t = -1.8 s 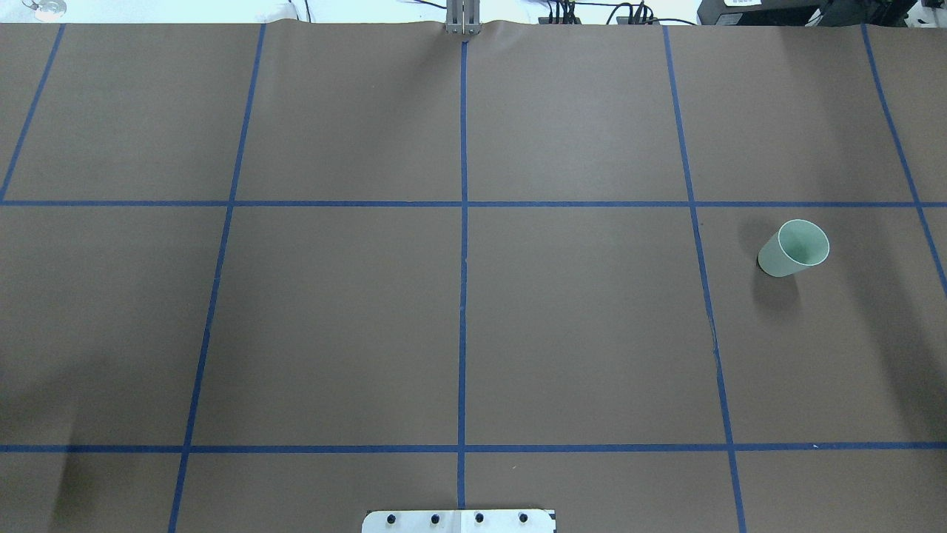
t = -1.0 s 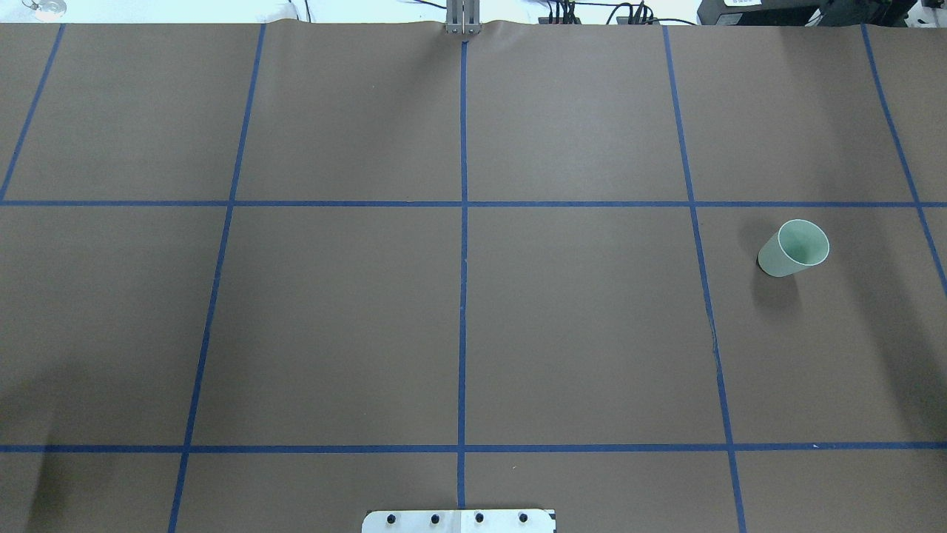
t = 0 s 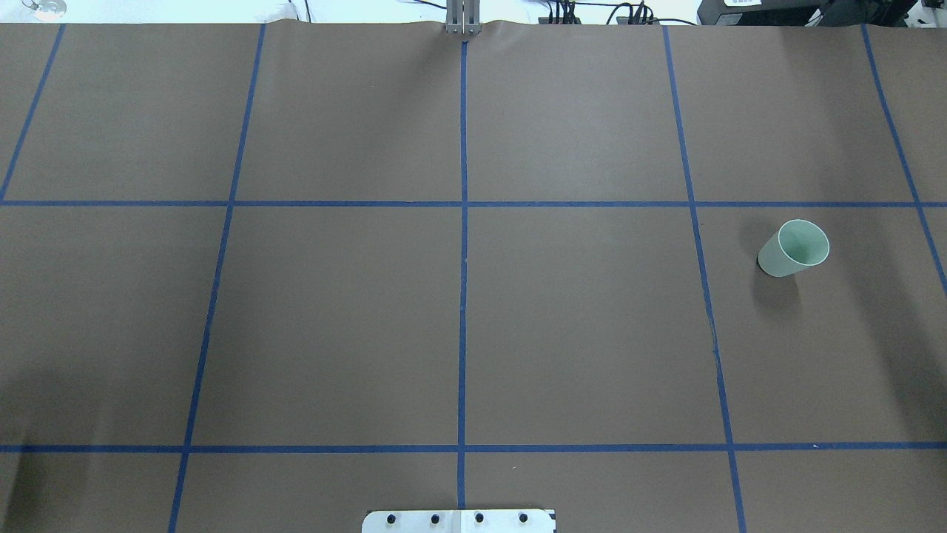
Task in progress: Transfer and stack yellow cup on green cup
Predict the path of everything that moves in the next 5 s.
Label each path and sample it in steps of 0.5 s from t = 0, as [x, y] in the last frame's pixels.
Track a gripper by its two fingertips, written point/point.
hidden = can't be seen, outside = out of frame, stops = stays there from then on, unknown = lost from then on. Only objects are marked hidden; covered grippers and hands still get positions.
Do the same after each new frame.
yellow cup: hidden hidden hidden hidden hidden hidden hidden hidden [89, 115] [205, 113] [278, 118]
robot's left gripper: outside outside outside outside outside outside outside outside [44, 103]/[88, 83] [171, 94]/[215, 88] [282, 116]/[323, 115]

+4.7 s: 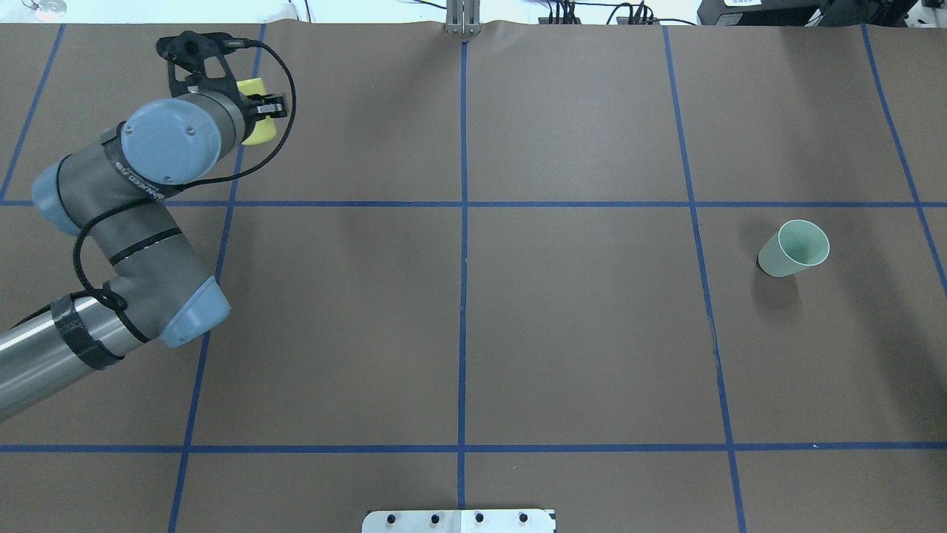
yellow cup: [253, 113] [295, 122] [326, 135] [319, 154] [305, 166] [309, 167] [317, 176] [345, 211] [371, 243] [385, 256] [393, 263]
robot's left gripper: [229, 106]/[271, 102] [297, 115]/[338, 119] [320, 124]/[357, 139] [314, 141]/[346, 162] [295, 155]/[326, 178] [303, 154]/[333, 178] [319, 160]/[347, 185] [351, 194]/[373, 223] [379, 226]/[399, 257] [403, 245]/[421, 280] [403, 247]/[421, 281]
robot's right gripper: outside outside outside [919, 124]/outside [776, 98]/[827, 101] [651, 135]/[699, 143] [576, 171]/[624, 182] [548, 191]/[597, 200] [517, 213]/[567, 220] [503, 220]/[554, 228] [496, 220]/[548, 230]

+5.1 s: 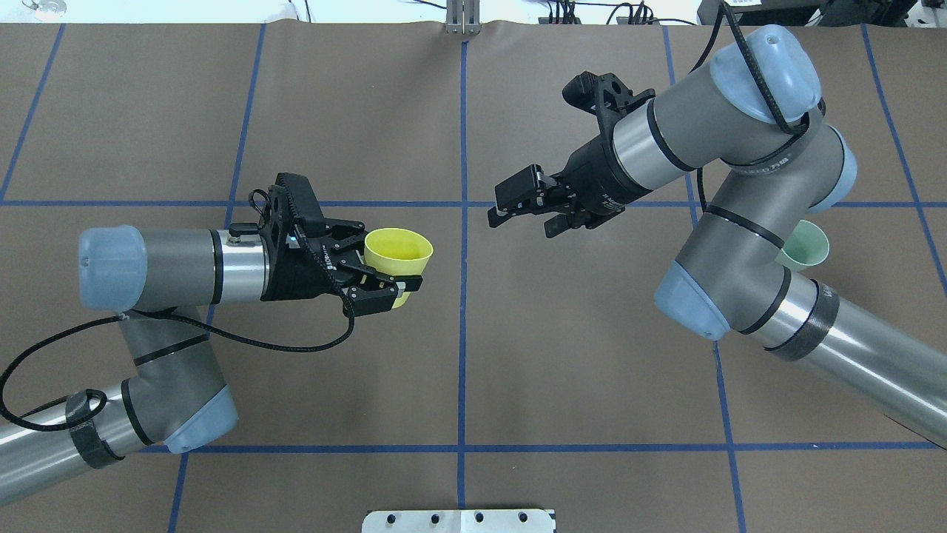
yellow cup: [395, 265] [403, 263] [411, 261] [416, 260] [421, 259] [425, 258] [428, 258] [428, 254] [437, 252] [449, 250] [480, 233]
robot's left gripper: [403, 247]/[421, 281] [408, 246]/[426, 280] [418, 244]/[436, 278] [423, 242]/[441, 276] [430, 240]/[449, 274] [432, 240]/[451, 274] [433, 240]/[451, 274] [432, 239]/[451, 274] [423, 235]/[448, 281] stops
robot's right gripper: [491, 221]/[543, 231] [464, 224]/[518, 237] [448, 219]/[503, 233] [430, 229]/[486, 243] [428, 231]/[485, 245] [430, 237]/[481, 250] [448, 250]/[457, 252] [450, 254]/[454, 255] [452, 254]/[455, 255] [467, 249]/[470, 250] [500, 233]/[502, 233]

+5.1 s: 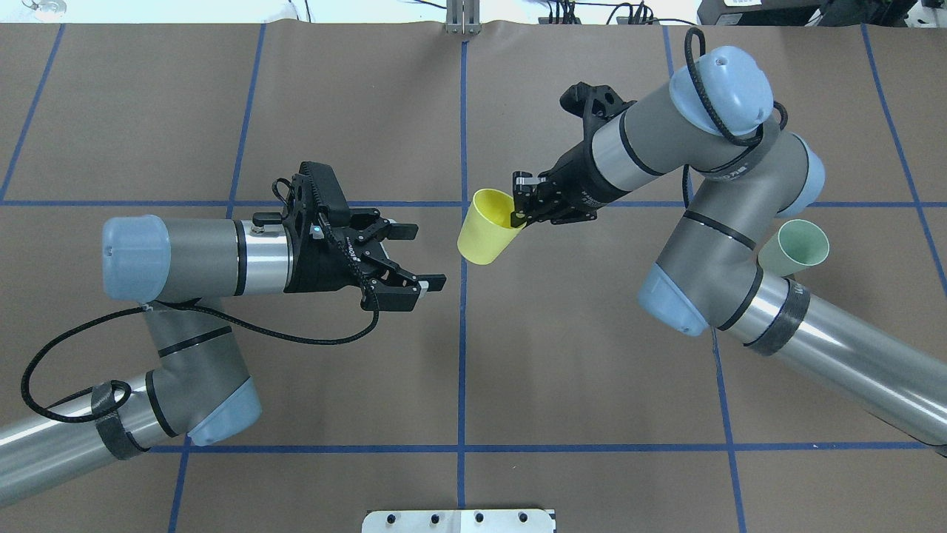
yellow cup: [490, 227] [559, 170] [664, 157] [744, 168] [800, 180] [819, 195] [821, 207] [813, 219] [812, 225] [809, 231] [800, 243]
robot's left gripper: [419, 234]/[444, 281] [415, 229]/[441, 275] [408, 228]/[436, 271] [368, 211]/[401, 247] [288, 176]/[326, 205] [236, 159]/[275, 183] [227, 161]/[266, 184] [222, 161]/[261, 184] [219, 163]/[257, 185] [218, 163]/[257, 185] [195, 149]/[234, 170]
robot's right gripper: [512, 223]/[514, 224] [583, 165]/[585, 166] [693, 145]/[695, 145] [768, 158]/[771, 158] [826, 167]/[829, 167] [845, 183]/[848, 183] [844, 195]/[846, 195] [834, 207]/[836, 207] [833, 211]/[836, 211] [833, 210]/[838, 209] [821, 204]/[871, 197]

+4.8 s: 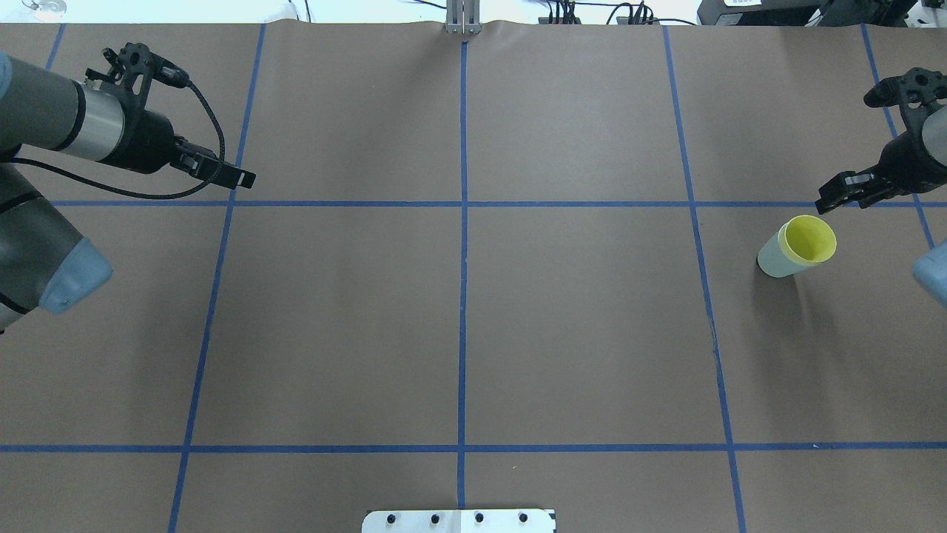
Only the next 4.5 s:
robot's left gripper: [211, 158]/[250, 180] [124, 118]/[165, 137] outside/[12, 110] outside outside outside outside outside outside outside
robot's right gripper: [821, 208]/[858, 202] [832, 196]/[890, 190] [867, 192]/[926, 181] [936, 198]/outside outside outside outside outside stops

